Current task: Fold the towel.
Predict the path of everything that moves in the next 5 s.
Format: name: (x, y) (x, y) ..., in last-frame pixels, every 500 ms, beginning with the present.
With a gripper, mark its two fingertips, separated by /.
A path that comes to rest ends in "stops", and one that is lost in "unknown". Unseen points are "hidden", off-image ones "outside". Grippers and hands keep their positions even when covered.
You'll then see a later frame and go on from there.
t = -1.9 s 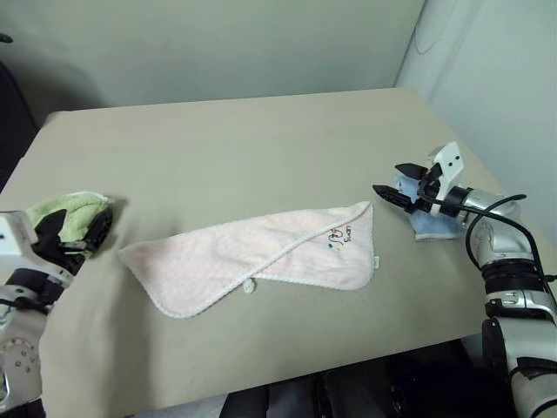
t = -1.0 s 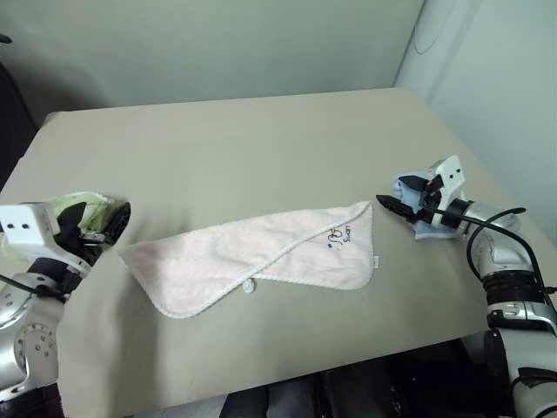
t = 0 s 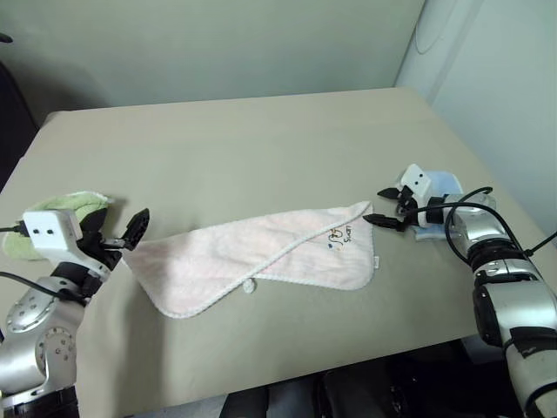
pink towel: (246, 255) (246, 255) (248, 254) (247, 255) (247, 255) (246, 255) (244, 256) (242, 256) (242, 251) (243, 242) (245, 189)
left gripper: (107, 208)/(148, 209) (104, 208)/(145, 209) (104, 207)/(145, 208) (102, 207)/(144, 208) (100, 207)/(142, 208) (113, 221)/(148, 227) (147, 256)/(163, 276) (180, 290)/(177, 324) (178, 271)/(176, 291) (164, 215)/(167, 224) (120, 130)/(123, 133)
right gripper: (377, 193)/(362, 217) (363, 197)/(352, 212) (364, 200)/(362, 203) (365, 200)/(362, 206) (366, 199)/(361, 209) (365, 203)/(362, 208) (363, 204)/(360, 208) (360, 205)/(357, 209) (362, 199)/(359, 203) (367, 189)/(364, 192) (379, 141)/(375, 144)

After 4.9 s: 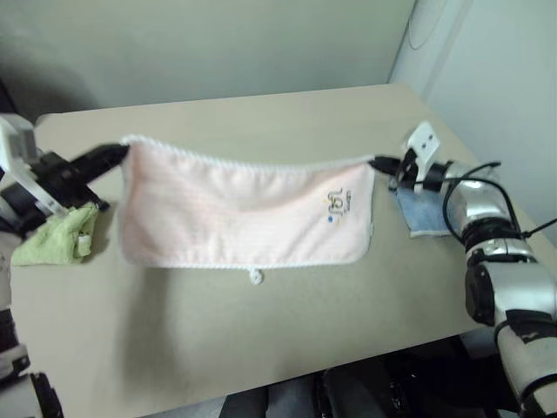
pink towel: (244, 212) (251, 98) (255, 194) (252, 222) (235, 156) (231, 161) (253, 223) (254, 228) stops
left gripper: (126, 145)/(130, 148) (94, 68)/(98, 71) (106, 185)/(110, 188) (121, 208)/(125, 210) (83, 111)/(87, 114) (71, 124)/(74, 127) (104, 239)/(107, 241) (119, 236)/(123, 238) (143, 228)/(147, 230) (128, 221)/(146, 225) (102, 214)/(138, 219)
right gripper: (372, 160)/(368, 163) (407, 65)/(404, 69) (394, 175)/(390, 180) (376, 195)/(372, 199) (383, 123)/(379, 127) (392, 140)/(387, 145) (397, 212)/(393, 216) (383, 190)/(379, 194) (368, 184)/(365, 186) (371, 175)/(364, 185) (379, 165)/(365, 184)

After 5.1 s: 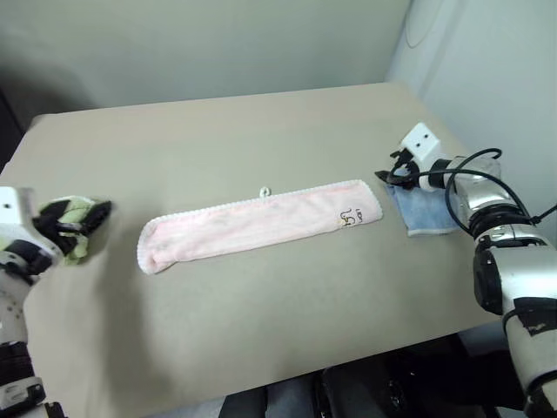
pink towel: (258, 226) (259, 225) (257, 225) (255, 226) (258, 226) (264, 223) (254, 226) (245, 229) stops
left gripper: (70, 200)/(111, 203) (135, 206)/(172, 223) (182, 205)/(215, 224) (190, 202)/(222, 221) (192, 204)/(225, 222) (194, 206)/(227, 224) (198, 205)/(231, 223) (203, 205)/(235, 221) (200, 207)/(232, 224) (195, 209)/(228, 226) (178, 223)/(211, 233)
right gripper: (390, 155)/(374, 173) (381, 199)/(369, 193) (378, 226)/(363, 210) (365, 221)/(350, 200) (361, 215)/(353, 206) (368, 208)/(365, 205) (318, 212)/(315, 212) (268, 217)/(265, 219) (268, 207)/(261, 237) (271, 196)/(263, 227) (282, 196)/(278, 201)

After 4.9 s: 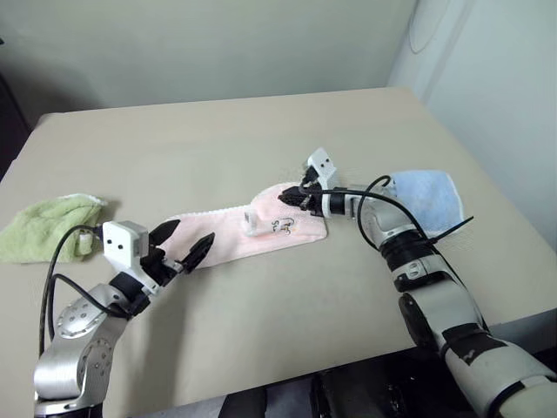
pink towel: (245, 229) (244, 230) (244, 230) (247, 229) (249, 228) (255, 222) (277, 216) (291, 215) (294, 217) stops
left gripper: (180, 219)/(214, 233) (168, 236)/(197, 236) (173, 253)/(188, 245) (184, 254)/(192, 237) (186, 250)/(190, 239) (194, 220)/(197, 215) (267, 207)/(270, 206) (314, 208)/(325, 215) (317, 199)/(342, 216) (287, 199)/(294, 203) (287, 210)/(290, 212)
right gripper: (282, 192)/(278, 198) (283, 209)/(279, 213) (280, 198)/(276, 201) (280, 176)/(277, 179) (283, 167)/(280, 169) (292, 162)/(289, 164) (325, 149)/(321, 152) (343, 144)/(339, 147) (343, 148)/(339, 150) (311, 178)/(308, 180) (305, 205)/(302, 207)

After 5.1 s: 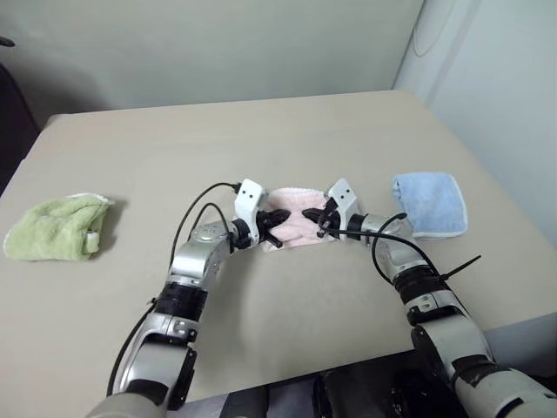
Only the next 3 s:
pink towel: (298, 218) (298, 218) (299, 218) (307, 216) (314, 217) (133, 121) (56, 196)
left gripper: (288, 212)/(291, 213) (227, 179)/(230, 180) (267, 222)/(275, 214) (287, 220)/(295, 211) (296, 222)/(300, 218) (119, 131)/(118, 124) (46, 208)/(46, 200)
right gripper: (305, 210)/(302, 212) (325, 183)/(312, 195) (329, 161)/(310, 175) (331, 160)/(311, 174) (335, 155)/(314, 169) (347, 146)/(325, 158) (344, 145)/(321, 156)

